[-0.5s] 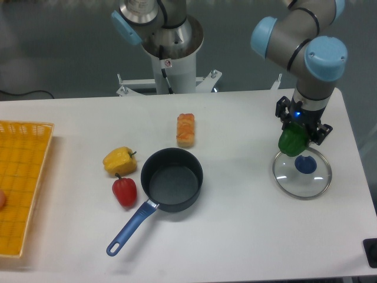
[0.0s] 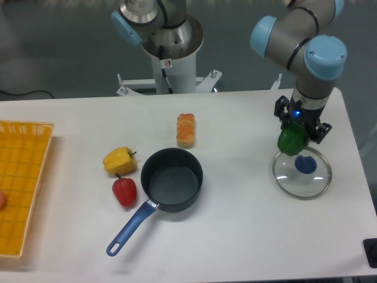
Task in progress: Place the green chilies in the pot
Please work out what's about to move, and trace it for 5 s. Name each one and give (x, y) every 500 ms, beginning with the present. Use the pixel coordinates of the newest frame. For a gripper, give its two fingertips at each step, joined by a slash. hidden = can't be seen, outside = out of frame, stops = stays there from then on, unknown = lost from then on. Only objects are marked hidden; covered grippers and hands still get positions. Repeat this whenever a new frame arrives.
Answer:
green bell pepper: (293, 141) (268, 146) (243, 152) (219, 157) (191, 169) (173, 174) (170, 177) (174, 183) (169, 184) stops
gripper: (304, 142)/(285, 129) (301, 142)/(282, 129) (277, 140)/(257, 128) (232, 155)/(212, 143) (202, 170)/(182, 159) (182, 174)/(164, 163) (182, 178)/(164, 166) (186, 184)/(168, 172) (190, 185)/(165, 169) (195, 184)/(170, 168) (211, 181)/(183, 165)

